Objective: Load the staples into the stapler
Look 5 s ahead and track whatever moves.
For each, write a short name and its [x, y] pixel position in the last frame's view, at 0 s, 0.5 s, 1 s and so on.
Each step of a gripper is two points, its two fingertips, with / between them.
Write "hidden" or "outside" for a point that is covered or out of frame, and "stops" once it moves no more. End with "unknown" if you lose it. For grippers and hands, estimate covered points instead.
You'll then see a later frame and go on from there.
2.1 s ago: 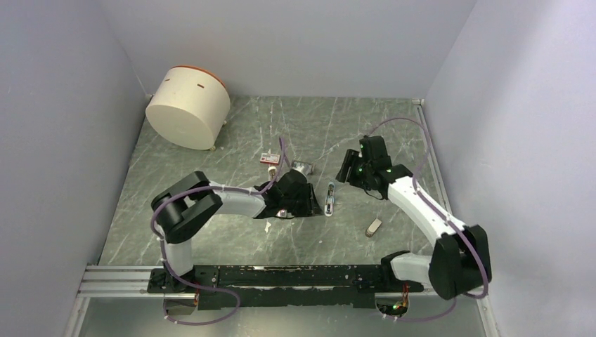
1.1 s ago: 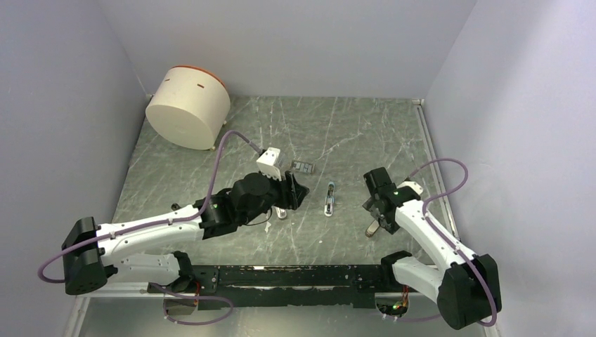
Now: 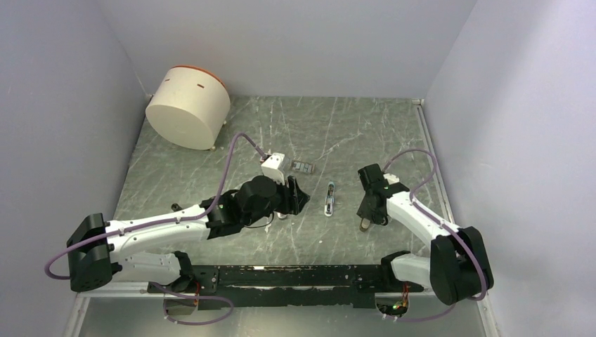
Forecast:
small beige stapler: [367, 222] [356, 207] [355, 207] [354, 207] [354, 207] [347, 207] [343, 210] [340, 212] stops
robot's left gripper: [295, 193]/[309, 197] [296, 195]/[310, 198] [298, 197]/[313, 201] [299, 199]/[315, 203] [299, 201]/[319, 206] [319, 216]/[328, 218] [327, 219]/[336, 220] [332, 219]/[336, 219] stops
robot's right gripper: [363, 216]/[370, 219] [353, 202]/[359, 205] [347, 199]/[362, 205] [349, 206]/[361, 210] [352, 208]/[357, 210] [346, 208]/[351, 210] [342, 214]/[346, 217] [339, 215]/[343, 217] stops

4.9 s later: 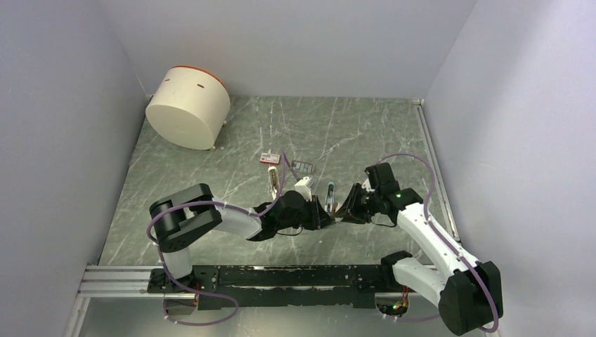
small beige stapler: [338, 213] [338, 213] [339, 212] [339, 212] [341, 211] [342, 211] [349, 216] [349, 217] [347, 216] [352, 210] [354, 205]
robot's left gripper: [332, 222]/[334, 222] [334, 220]/[336, 220] [334, 220]/[336, 220] [333, 224]/[334, 224] [337, 228]/[338, 228] [337, 228]/[338, 228] [343, 235]/[344, 235] [342, 235]/[343, 235] [341, 235]/[343, 235] [334, 233]/[342, 233] [317, 211]/[328, 213]
robot's right gripper: [336, 216]/[341, 218] [338, 214]/[343, 217] [342, 212]/[346, 215] [346, 212]/[350, 215] [349, 211]/[355, 215] [349, 199]/[354, 203] [365, 189]/[368, 191] [346, 208]/[362, 216] [340, 214]/[354, 218] [350, 211]/[356, 213] [352, 201]/[360, 204]

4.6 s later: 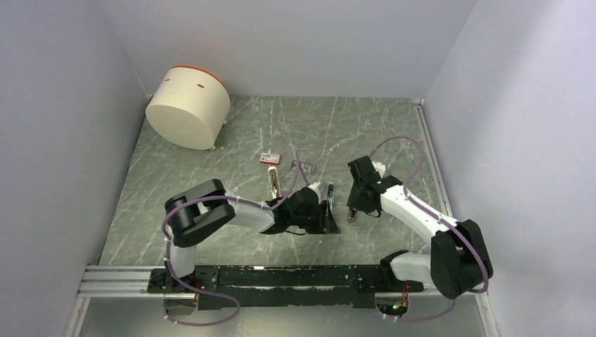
robot's left gripper: [331, 232]/[339, 232] [314, 200]/[326, 202] [279, 173]/[297, 176] [257, 164]/[277, 169] [246, 161]/[269, 163] [241, 161]/[265, 163] [240, 162]/[263, 164] [240, 163]/[264, 165] [237, 162]/[260, 163] stops
robot's right gripper: [352, 205]/[358, 207] [351, 200]/[361, 203] [348, 194]/[362, 198] [334, 167]/[347, 170] [310, 154]/[318, 155] [306, 152]/[311, 153] [306, 156]/[309, 156] [308, 170]/[311, 170] [303, 161]/[310, 159] [296, 170]/[302, 168] [298, 175]/[304, 172]

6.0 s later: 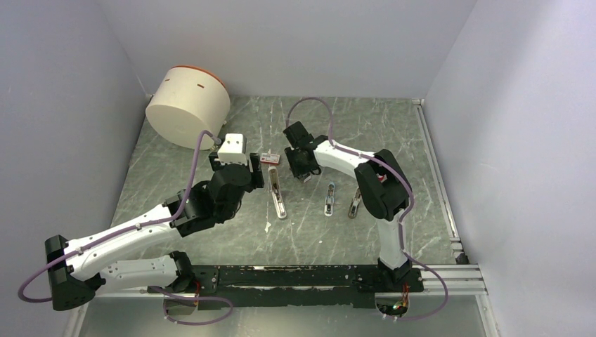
robot's right gripper: [297, 174]/[305, 171] [297, 174]/[304, 171] [297, 174]/[304, 171] [299, 173]/[305, 171] [300, 173]/[306, 171] [301, 173]/[306, 172] [303, 171]/[306, 170] [302, 173]/[306, 172] [297, 201]/[302, 199] [298, 211]/[303, 209] [299, 212]/[306, 208]

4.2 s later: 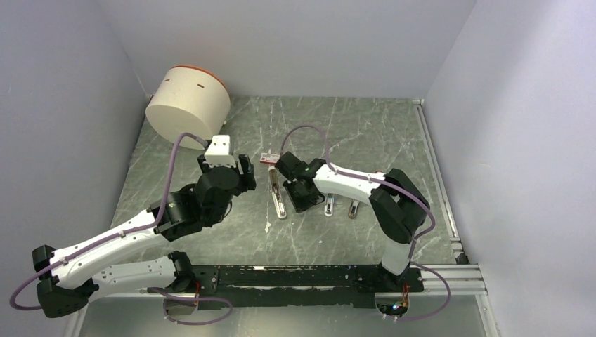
robot's left gripper: [228, 164]/[251, 164] [228, 165]/[252, 165] [228, 165]/[252, 165] [228, 165]/[251, 165] [228, 165]/[251, 165] [228, 165]/[252, 165] [228, 165]/[252, 165] [227, 166]/[251, 166] [227, 166]/[251, 166] [220, 162]/[244, 161] [214, 161]/[238, 159]
robot's right gripper: [299, 211]/[303, 209] [299, 211]/[304, 209] [297, 210]/[306, 207] [300, 207]/[309, 206] [300, 213]/[310, 211] [303, 216]/[310, 215] [301, 216]/[308, 215] [302, 214]/[306, 213] [303, 211]/[306, 210] [292, 201]/[296, 200] [278, 197]/[282, 196]

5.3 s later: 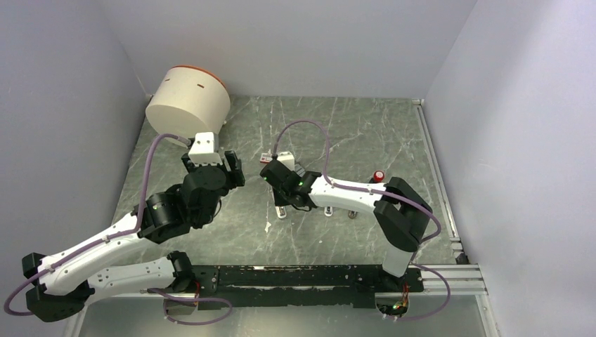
robot's left gripper: [214, 161]/[239, 159] [213, 160]/[238, 159] [213, 160]/[238, 159] [213, 160]/[238, 159] [213, 160]/[238, 159] [213, 160]/[238, 159] [216, 161]/[241, 161] [222, 158]/[247, 158] stops
robot's right gripper: [277, 199]/[281, 198] [277, 200]/[280, 199] [277, 200]/[280, 199] [277, 201]/[281, 200] [277, 203]/[282, 202] [279, 195]/[286, 194] [297, 171]/[308, 170] [292, 167]/[302, 164] stops

